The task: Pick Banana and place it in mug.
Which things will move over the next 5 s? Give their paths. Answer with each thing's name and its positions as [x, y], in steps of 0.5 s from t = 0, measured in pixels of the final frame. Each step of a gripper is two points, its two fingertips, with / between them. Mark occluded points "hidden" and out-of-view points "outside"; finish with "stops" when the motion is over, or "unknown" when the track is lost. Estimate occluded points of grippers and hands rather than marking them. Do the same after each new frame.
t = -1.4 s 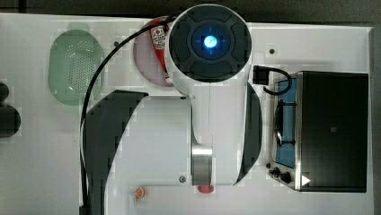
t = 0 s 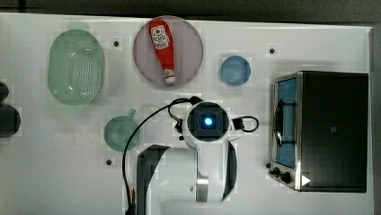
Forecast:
yellow peeled banana: hidden hidden hidden hidden hidden [193, 123] [140, 140] [99, 149] hidden hidden hidden
gripper: [212, 148]/[187, 133] [213, 136]/[187, 131] [216, 136]/[193, 134] [205, 127]/[193, 126] [210, 132]/[198, 131] [209, 126]/[194, 124] [147, 142]/[133, 140] [103, 160]/[91, 157] [118, 143]/[107, 137] [137, 149]/[116, 135] [137, 146]/[114, 129]

